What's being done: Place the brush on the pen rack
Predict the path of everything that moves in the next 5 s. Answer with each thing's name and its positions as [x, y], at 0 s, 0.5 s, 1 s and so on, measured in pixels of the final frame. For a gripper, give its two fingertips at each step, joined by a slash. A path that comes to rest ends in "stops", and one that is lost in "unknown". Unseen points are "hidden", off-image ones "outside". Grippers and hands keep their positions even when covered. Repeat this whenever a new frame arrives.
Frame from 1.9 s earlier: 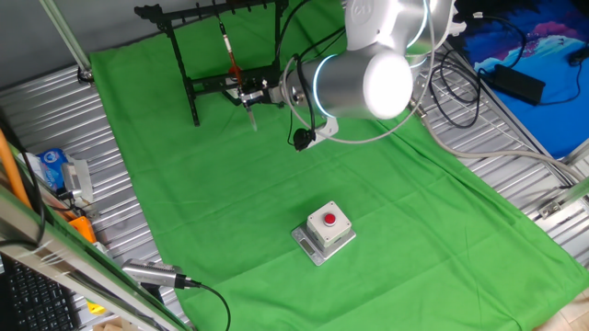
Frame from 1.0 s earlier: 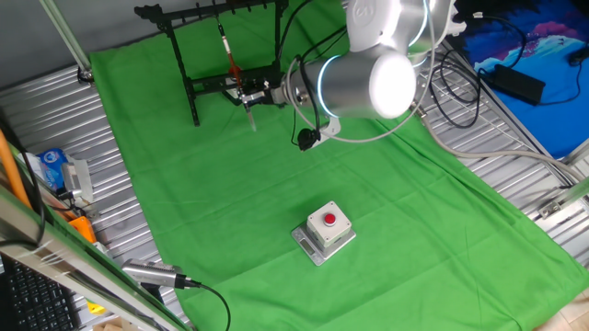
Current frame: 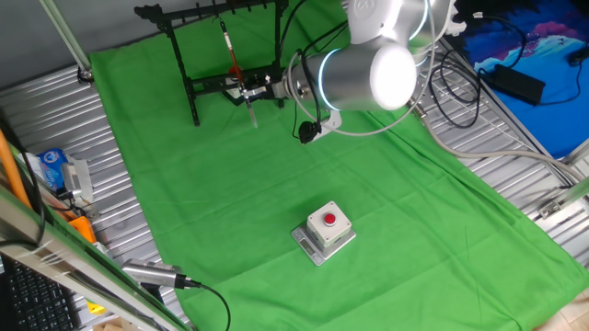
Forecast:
calligraphy brush with red-brown handle: [238, 74] [238, 74] [237, 76] [236, 79] [235, 81] [233, 83] [231, 84] [228, 82] [226, 79] stops
gripper: [244, 87]/[242, 87] [244, 86]/[242, 87] [242, 89]/[240, 90] [242, 91]/[240, 91] [240, 92]/[238, 92] [240, 96]/[238, 97] [237, 96]/[235, 97] [234, 92]/[232, 93] [232, 92]/[230, 92] [231, 89]/[229, 89] [229, 87]/[227, 88]

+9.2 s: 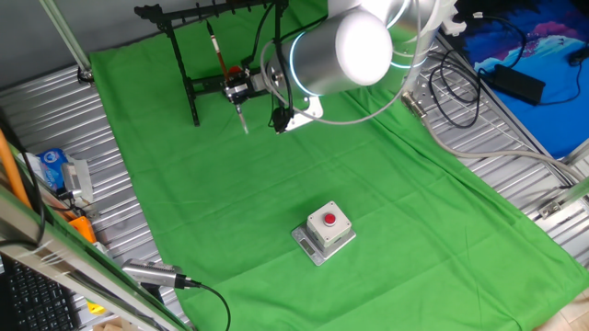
calligraphy brush with red-brown handle: [227, 78] [227, 77] [226, 76] [226, 75] [226, 76] [226, 79] [225, 83] [216, 69] [211, 61] stops
gripper: [233, 90]/[231, 91] [232, 87]/[230, 87] [231, 88]/[229, 88] [232, 87]/[230, 88] [231, 90]/[229, 90] [231, 91]/[229, 91] [230, 91]/[228, 92] [232, 92]/[224, 93] [232, 91]/[223, 91] [221, 95]/[221, 95] [219, 98]/[219, 98]

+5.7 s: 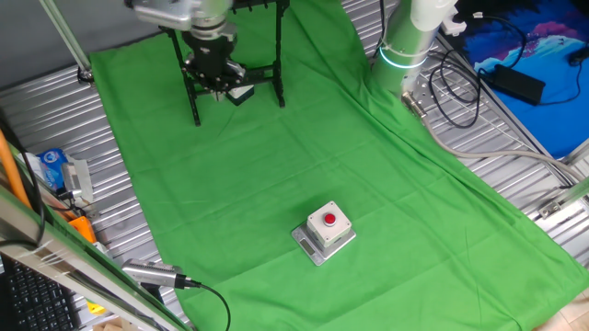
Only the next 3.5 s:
gripper: [220, 98]/[220, 98] [221, 98]/[221, 98] [216, 100]/[216, 100] [182, 105]/[182, 105] [175, 113]/[175, 113] [172, 118]/[172, 118] stops

